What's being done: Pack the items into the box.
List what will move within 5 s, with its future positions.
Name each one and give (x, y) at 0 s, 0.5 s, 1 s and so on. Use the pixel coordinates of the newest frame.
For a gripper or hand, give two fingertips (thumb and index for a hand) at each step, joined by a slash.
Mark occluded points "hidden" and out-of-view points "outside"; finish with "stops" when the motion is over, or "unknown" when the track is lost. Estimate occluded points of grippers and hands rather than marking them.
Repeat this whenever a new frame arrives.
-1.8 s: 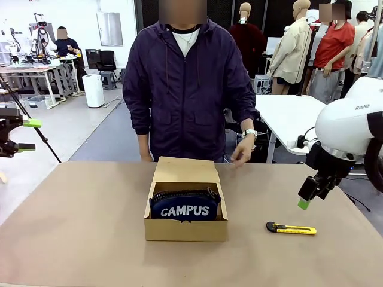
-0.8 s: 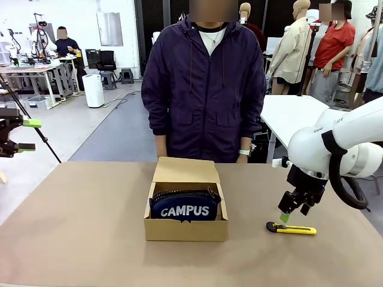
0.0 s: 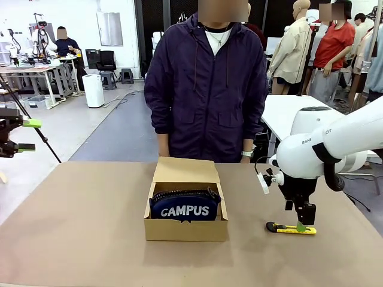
yellow utility knife: (291, 229) (291, 229) (291, 229) (291, 229) (292, 230) (293, 227) (294, 224) (291, 210) (288, 193) (264, 174) (211, 155)
hand on the left: (169, 163)/(166, 170) (160, 163)/(156, 169) (157, 162)/(152, 169) stops
hand on the right: (240, 164)/(244, 172) (230, 164)/(233, 172) (223, 164)/(227, 171) (223, 164)/(227, 171) (224, 163)/(227, 170) (224, 163)/(227, 170) (224, 163)/(227, 170) (223, 163)/(227, 170) stops
robot's right gripper: (290, 210)/(300, 230) (290, 214)/(299, 234) (292, 224)/(298, 244) (292, 225)/(298, 245) (293, 230)/(296, 241) (293, 232)/(295, 238) (294, 229)/(295, 235) (304, 197)/(305, 203) (303, 198)/(305, 204) (262, 171)/(264, 177) (212, 151)/(214, 156)

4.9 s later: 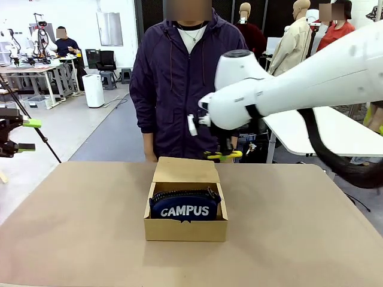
yellow utility knife: (220, 155) (187, 165) (182, 180) (187, 184) hidden hidden hidden hidden hidden hidden hidden
hand on the left: (157, 162)/(153, 169) (157, 162)/(153, 169) (158, 162)/(153, 169) (158, 162)/(153, 169) (158, 162)/(153, 169) (158, 162)/(153, 169) (158, 163)/(153, 170) (157, 163)/(153, 170) (158, 163)/(154, 170) (158, 163)/(154, 170) (164, 155)/(160, 163)
hand on the right: (221, 163)/(224, 170) (221, 163)/(224, 170) (221, 163)/(225, 170) (222, 163)/(225, 170) (222, 163)/(226, 170) (223, 163)/(226, 170) (224, 163)/(227, 170) (225, 163)/(228, 170) (224, 163)/(227, 170) (221, 162)/(225, 169) (216, 159)/(219, 164)
robot's right gripper: (222, 154)/(223, 159) (181, 165)/(183, 170) (188, 183)/(190, 187) (192, 186)/(194, 190) (190, 183)/(194, 192) (189, 177)/(196, 191) (202, 167)/(206, 180) (252, 149)/(246, 151) (321, 162)/(313, 155) (344, 176)/(338, 168) (338, 178)/(331, 171)

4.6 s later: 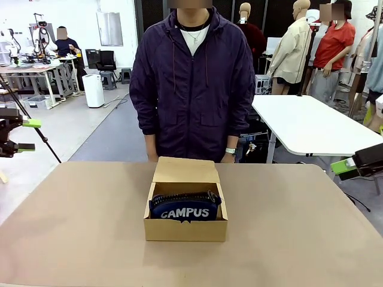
hand on the left: (159, 163)/(154, 170) (166, 154)/(161, 161) outside (181, 166)/(172, 175) (180, 166)/(172, 175) (180, 153)/(174, 162) (176, 150)/(172, 155) (164, 158)/(160, 163) (158, 162)/(154, 169) stops
hand on the right: (221, 162)/(224, 169) (215, 158)/(218, 163) outside (191, 167)/(202, 178) (190, 166)/(201, 177) (188, 154)/(195, 164) (202, 151)/(205, 159) (219, 159)/(223, 166) (224, 163)/(228, 169) stops
robot's left gripper: (40, 125)/(34, 146) (40, 125)/(34, 146) (40, 125)/(34, 146) (40, 125)/(34, 146) (40, 125)/(34, 146) (81, 127)/(71, 145) (104, 145)/(91, 161) (104, 142)/(91, 158) (123, 145)/(112, 163) (142, 160)/(133, 179) (159, 157)/(153, 179)
robot's right gripper: (340, 177)/(334, 169) (338, 178)/(331, 170) (338, 178)/(331, 170) (338, 178)/(331, 170) (338, 178)/(331, 170) (308, 171)/(298, 166) (275, 173)/(260, 171) (273, 170)/(258, 166) (241, 166)/(230, 155) (224, 181)/(216, 167) (214, 184)/(209, 168)

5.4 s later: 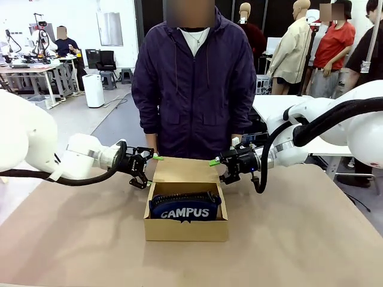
cardboard box with hinged lid: (186, 201) (186, 200) (186, 200) (186, 196) (186, 190) (186, 188) (186, 185) (186, 185) (186, 189) (187, 193) (187, 197)
robot's left gripper: (164, 161)/(159, 183) (171, 166)/(166, 186) (173, 167)/(168, 186) (171, 161)/(169, 178) (172, 164)/(171, 173) (168, 157)/(167, 165) (165, 150)/(165, 158) (166, 151)/(166, 159) (167, 147)/(168, 153) (165, 156)/(167, 159) (159, 169)/(161, 169)
robot's right gripper: (213, 180)/(209, 164) (210, 180)/(208, 163) (210, 180)/(208, 163) (208, 178)/(207, 165) (207, 174)/(206, 166) (208, 167)/(207, 161) (210, 158)/(208, 155) (210, 161)/(208, 158) (209, 152)/(208, 151) (208, 149)/(206, 153) (206, 158)/(205, 165)

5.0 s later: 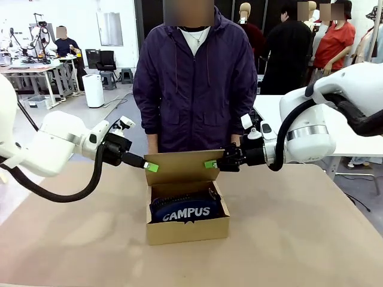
cardboard box with hinged lid: (187, 197) (187, 201) (188, 205) (188, 209) (188, 212) stops
robot's left gripper: (159, 169)/(161, 169) (161, 185)/(164, 182) (160, 187)/(163, 180) (155, 186)/(162, 173) (135, 196)/(145, 181) (138, 156)/(137, 145) (164, 172)/(164, 161) (166, 190)/(170, 180) (168, 208)/(171, 198) (167, 207)/(170, 198) (166, 193)/(168, 184)
robot's right gripper: (206, 158)/(205, 165) (207, 165)/(207, 174) (208, 173)/(208, 185) (215, 168)/(215, 188) (237, 163)/(237, 182) (231, 144)/(224, 158) (203, 156)/(199, 168) (201, 175)/(203, 191) (197, 185)/(199, 202) (198, 199)/(201, 216) (204, 183)/(204, 198)

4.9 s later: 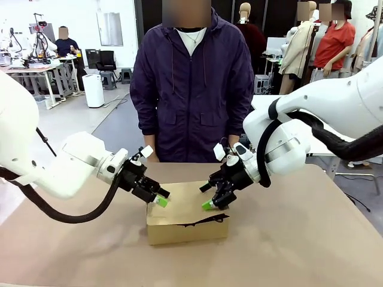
hand on the left: (159, 162)/(154, 169) (159, 162)/(154, 169) (165, 158)/(161, 165) (171, 155)/(168, 160) (177, 151)/(174, 156) (163, 196)/(160, 213) (168, 211)/(164, 220) (160, 213)/(163, 222) (159, 214)/(158, 219) (150, 166)/(145, 167) (159, 161)/(154, 165)
hand on the right: (221, 163)/(225, 170) (222, 163)/(226, 170) (219, 158)/(222, 164) (216, 153)/(218, 158) (212, 148)/(215, 152) (211, 197)/(215, 212) (209, 207)/(210, 216) (214, 212)/(218, 217) (220, 214)/(221, 223) (229, 167)/(239, 181) (217, 161)/(221, 167)
robot's left gripper: (167, 202)/(170, 192) (149, 156)/(154, 154) (104, 135)/(113, 155) (70, 140)/(77, 163) (75, 139)/(82, 163) stops
robot's right gripper: (202, 190)/(203, 206) (221, 157)/(220, 164) (261, 146)/(267, 134) (300, 175)/(308, 159) (296, 175)/(304, 160) stops

